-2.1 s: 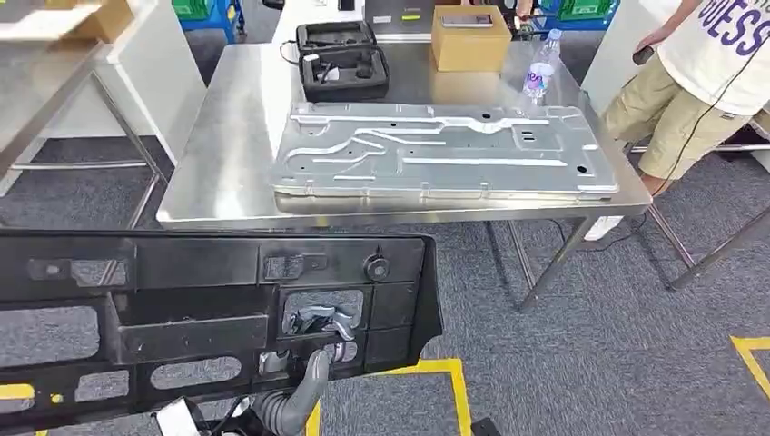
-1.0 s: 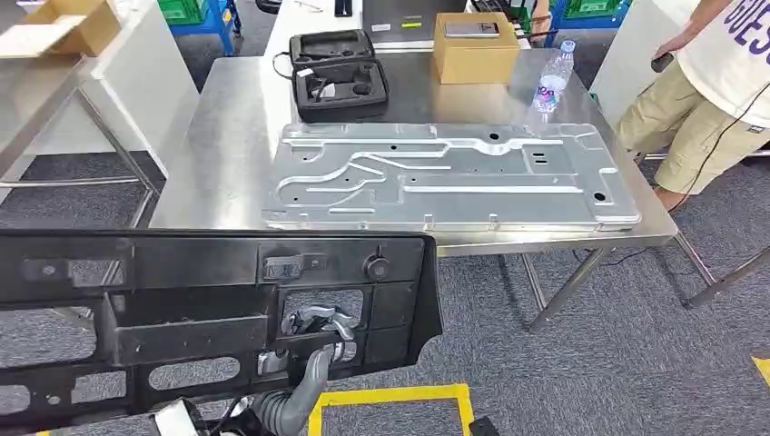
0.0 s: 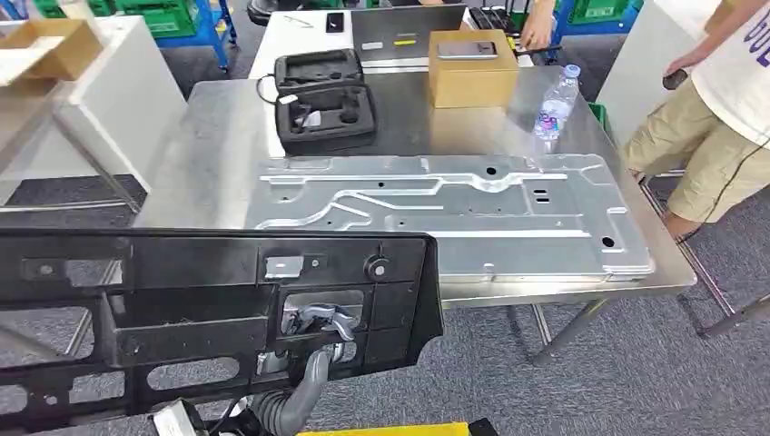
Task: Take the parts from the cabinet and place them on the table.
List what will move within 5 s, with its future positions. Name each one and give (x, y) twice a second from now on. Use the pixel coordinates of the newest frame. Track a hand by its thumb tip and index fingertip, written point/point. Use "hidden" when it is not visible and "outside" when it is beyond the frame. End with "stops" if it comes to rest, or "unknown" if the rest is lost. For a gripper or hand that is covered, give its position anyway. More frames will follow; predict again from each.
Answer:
black plastic panel: (192, 320) (203, 294) (213, 267) (223, 241) (330, 176) (403, 165) (452, 188) (465, 205) (425, 211) (415, 224) (427, 249)
left robot hand: (327, 349)/(351, 336) (350, 338)/(372, 328) (372, 327)/(392, 319) (395, 316)/(413, 311) (420, 283)/(434, 271) (421, 257)/(434, 237) (407, 236)/(419, 205) (391, 222)/(399, 181) (372, 221)/(371, 168) (356, 228)/(354, 169) (365, 237)/(379, 178)

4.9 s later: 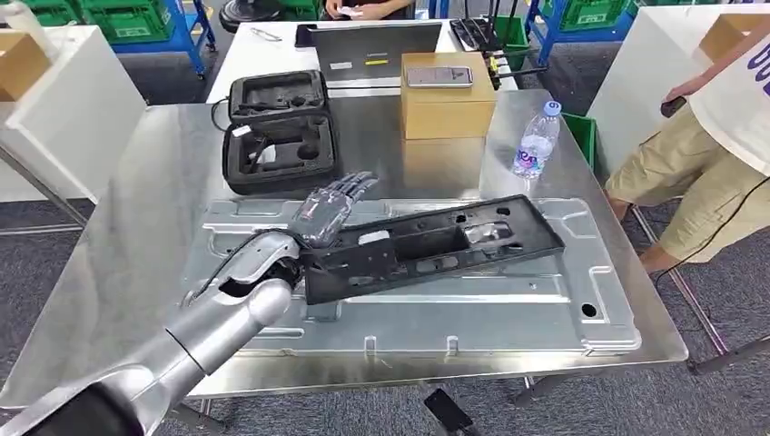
black plastic panel: (431, 249) (413, 249) (422, 243) (428, 237) (427, 229) (420, 218) (408, 202) (399, 180) (399, 161) (401, 143) (400, 124)
left robot hand: (363, 237)/(377, 179) (372, 236)/(390, 173) (391, 245)/(413, 184) (404, 253)/(430, 193) (408, 261)/(438, 201) (408, 264)/(440, 205) (406, 273)/(441, 216) (407, 316)/(449, 265) (404, 368)/(449, 323) (397, 408)/(442, 367) outside

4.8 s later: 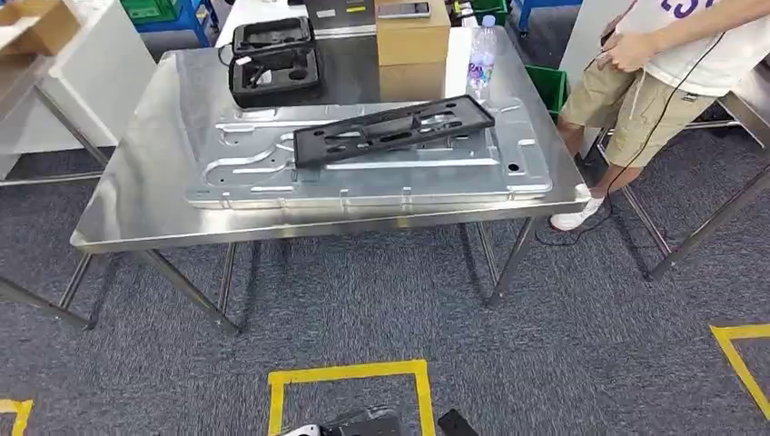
black plastic panel: (393, 131) (409, 113) (395, 92) (401, 79) (395, 62) (394, 51) (383, 48) (372, 44) (371, 41) (376, 39) (401, 38)

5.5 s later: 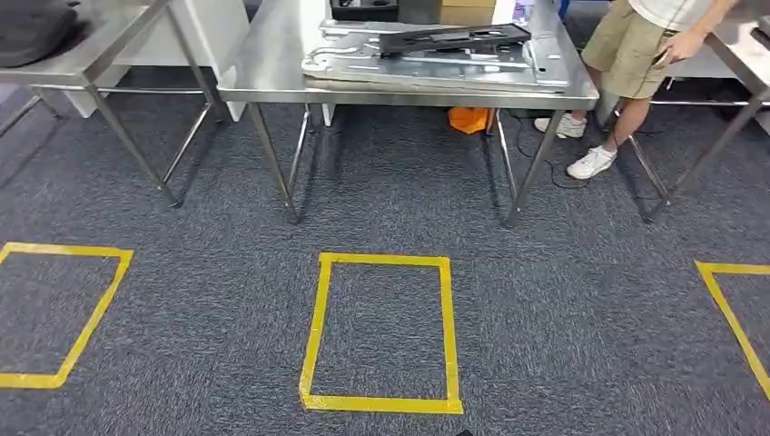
black plastic panel: (455, 40) (508, 41) (600, 62) (675, 81) hidden hidden hidden hidden hidden hidden hidden

